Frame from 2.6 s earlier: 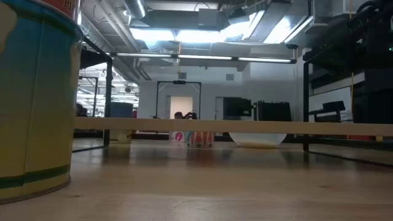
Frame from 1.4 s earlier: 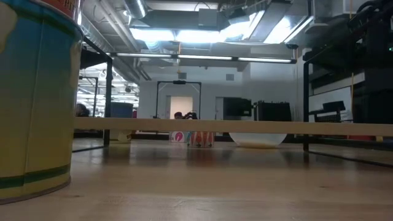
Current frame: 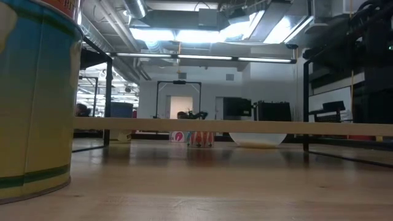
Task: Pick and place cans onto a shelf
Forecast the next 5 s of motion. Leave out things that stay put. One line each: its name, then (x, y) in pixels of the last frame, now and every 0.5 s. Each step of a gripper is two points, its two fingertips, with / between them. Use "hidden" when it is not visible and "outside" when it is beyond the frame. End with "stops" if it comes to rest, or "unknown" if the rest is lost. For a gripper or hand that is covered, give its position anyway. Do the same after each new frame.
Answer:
sliced carrots can: (200, 134) (200, 134) (200, 134) (200, 134) (200, 134) (200, 134) (200, 134) (200, 134) (200, 134) (198, 134) (202, 125)
robot's right gripper: (305, 52)/(303, 55) (310, 24)/(305, 35) outside/(303, 2) outside/(264, 3) (229, 33)/(231, 40) (201, 59)/(204, 64) (188, 93)/(192, 96) (189, 115)/(193, 116) (190, 125)/(193, 124) (192, 125)/(192, 125) (196, 120)/(196, 120)

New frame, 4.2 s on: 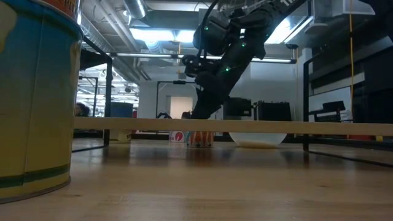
sliced carrots can: (200, 134) (196, 134) (206, 120) (244, 70) (289, 37) (314, 79) (315, 88) (316, 96) stops
robot's right gripper: (191, 125)/(193, 124) (192, 125)/(192, 125) (203, 106)/(203, 106) (244, 40)/(244, 40) (307, 10)/(305, 11) (331, 57)/(329, 58) (330, 71)/(327, 72) (340, 75)/(334, 77) (345, 76)/(338, 78) stops

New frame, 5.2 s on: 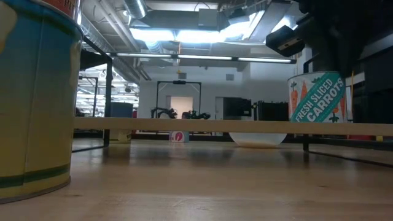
robot's left gripper: (108, 60)/(105, 59) (108, 60)/(105, 59) (108, 60)/(105, 59) (108, 60)/(105, 59) (108, 60)/(105, 59) (108, 53)/(106, 52) (108, 34)/(107, 33) (108, 35)/(107, 33) (109, 39)/(107, 37) stops
robot's right gripper: (347, 75)/(336, 79) (356, 74)/(329, 81) (337, 60)/(313, 68) outside outside (185, 37)/(186, 40) (174, 85)/(176, 85) (177, 115)/(180, 114) (178, 121)/(180, 120) (184, 124)/(186, 124) (185, 124)/(188, 125)

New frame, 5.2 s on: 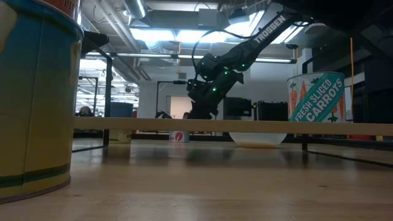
short white and pink can: (179, 136) (179, 136) (181, 136) (190, 134) (198, 132) stops
robot's right gripper: (187, 125)/(189, 126) (185, 124)/(189, 127) (185, 127)/(188, 130) (194, 136)/(197, 138) (196, 133)/(200, 135) (199, 122)/(204, 124) (197, 119)/(203, 121) (197, 121)/(203, 123) (200, 123)/(206, 125) (202, 124)/(208, 127) (204, 124)/(210, 127)

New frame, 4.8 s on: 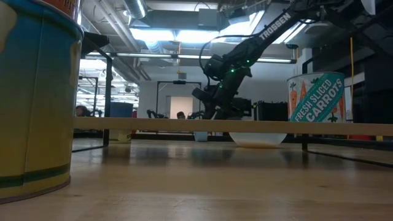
short white and pink can: (200, 132) (199, 132) (198, 132) (197, 132) (197, 132) (197, 132) (197, 131) (187, 132) stops
robot's right gripper: (204, 125)/(211, 128) (200, 123)/(206, 126) (197, 125)/(202, 127) (197, 125)/(201, 127) (197, 125)/(201, 127) (198, 126)/(201, 127) (199, 126)/(200, 127) (197, 125)/(197, 125) (195, 123)/(197, 124) (192, 119)/(197, 123) (193, 123)/(197, 126)

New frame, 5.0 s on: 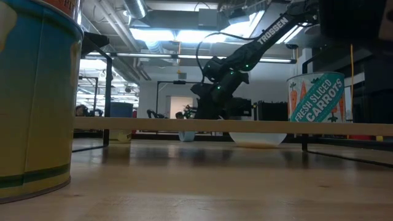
short white and pink can: (187, 132) (188, 132) (188, 132) (185, 132) (183, 132) (184, 132) (185, 131) (185, 110) (180, 72) (177, 45) (176, 33)
robot's right gripper: (193, 123)/(197, 126) (193, 123)/(198, 126) (192, 123)/(197, 126) (186, 127)/(190, 131) (185, 126)/(187, 128) (186, 125)/(187, 126) (188, 124)/(188, 124) (188, 104)/(188, 104) (188, 58)/(188, 58) (188, 31)/(188, 31) (208, 35)/(208, 35)

